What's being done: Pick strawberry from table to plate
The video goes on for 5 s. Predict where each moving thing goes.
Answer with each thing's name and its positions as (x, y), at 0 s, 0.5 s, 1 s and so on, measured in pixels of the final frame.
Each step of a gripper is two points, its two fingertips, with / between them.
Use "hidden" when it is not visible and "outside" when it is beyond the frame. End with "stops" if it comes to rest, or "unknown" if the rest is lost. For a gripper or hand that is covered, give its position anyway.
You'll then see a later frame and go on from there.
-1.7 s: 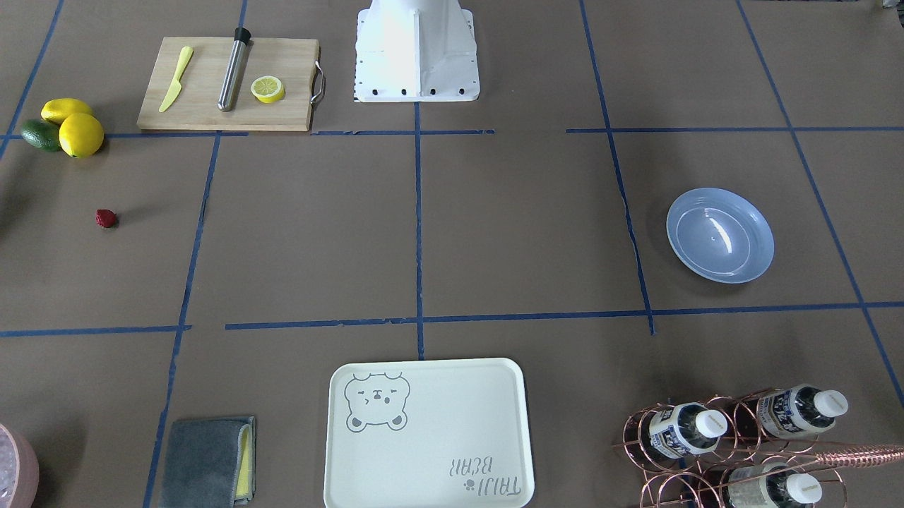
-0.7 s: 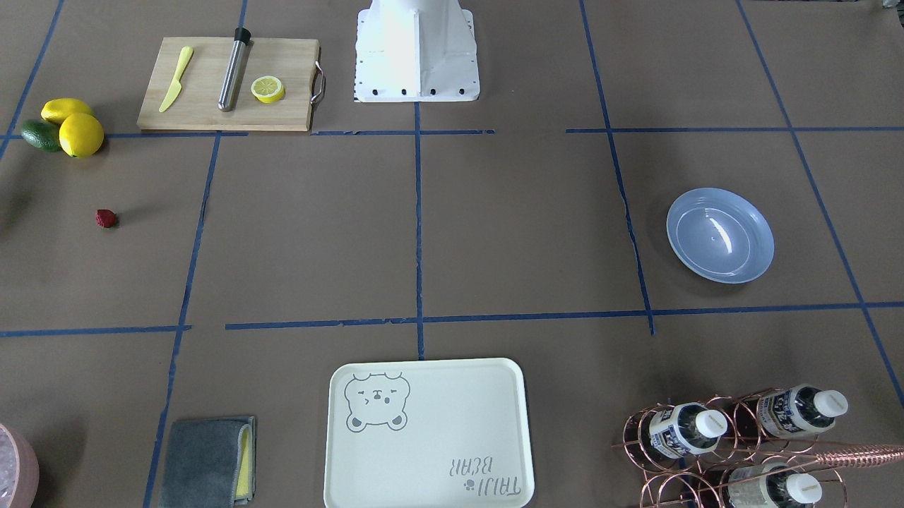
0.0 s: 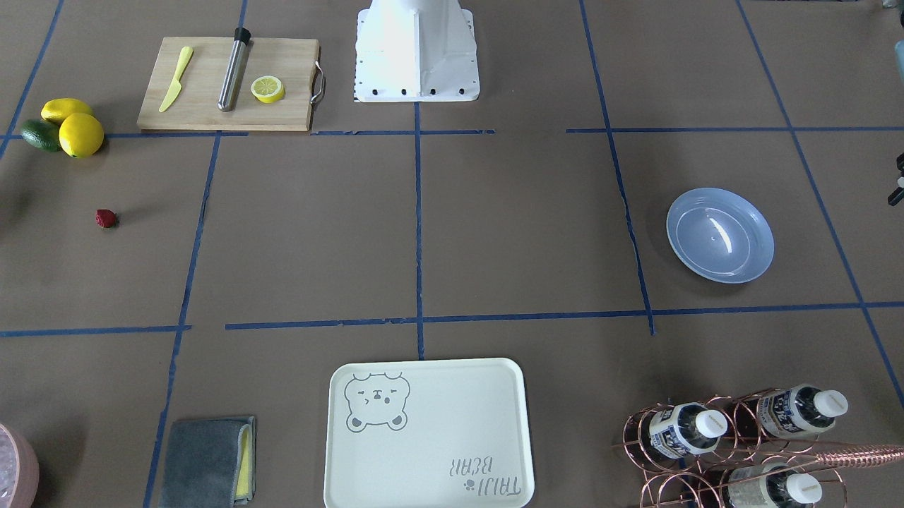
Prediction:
blue plate: (720, 236) (720, 236) (720, 236) (720, 236) (718, 235) (704, 231) (641, 228) (554, 226) (468, 225) (424, 224) (421, 224)
robot's left gripper: outside/(892, 206) (864, 249)/(811, 220) (808, 258)/(778, 250) (788, 249)/(764, 244) (770, 244)/(764, 243) (758, 242)/(755, 242) (711, 233)/(709, 233) (578, 244)/(576, 244) (481, 234)/(479, 234) (473, 232)/(469, 231) (491, 234)/(460, 225)

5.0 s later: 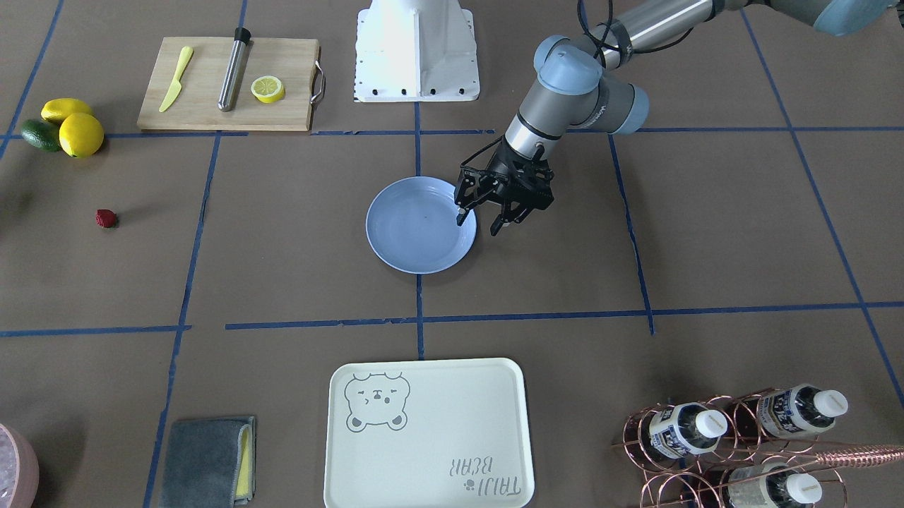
red strawberry: (106, 219) (106, 219) (106, 219) (106, 219) (106, 219) (107, 218) (111, 217) (115, 215) (128, 213) (246, 216) (363, 220)
robot's left gripper: (486, 233)/(459, 225) (610, 253)/(558, 234) (876, 270)/(805, 256) outside outside stops
robot's right gripper: outside outside (3, 197)/outside (61, 188)/outside (99, 196)/(43, 214) (112, 212)/(60, 229) (121, 212)/(78, 227) (127, 213)/(91, 226) (132, 213)/(117, 219) (236, 216)/(219, 221) (383, 223)/(366, 225)

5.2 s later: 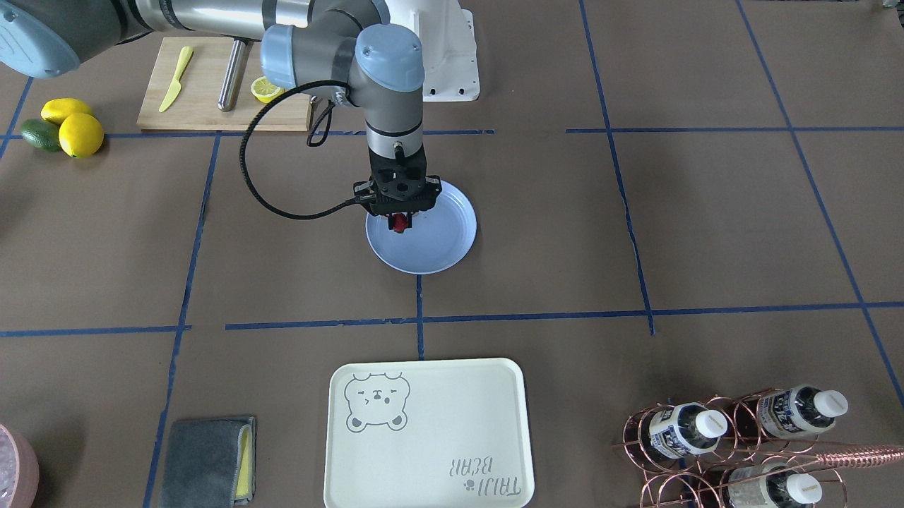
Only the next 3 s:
red strawberry: (400, 223) (416, 226) (421, 236) (418, 250) (417, 260) stops
robot's right gripper: (409, 227)/(393, 229) (431, 232)/(416, 233) (441, 233)/(412, 235) (411, 249)/(355, 257) (191, 298)/(121, 319) outside outside

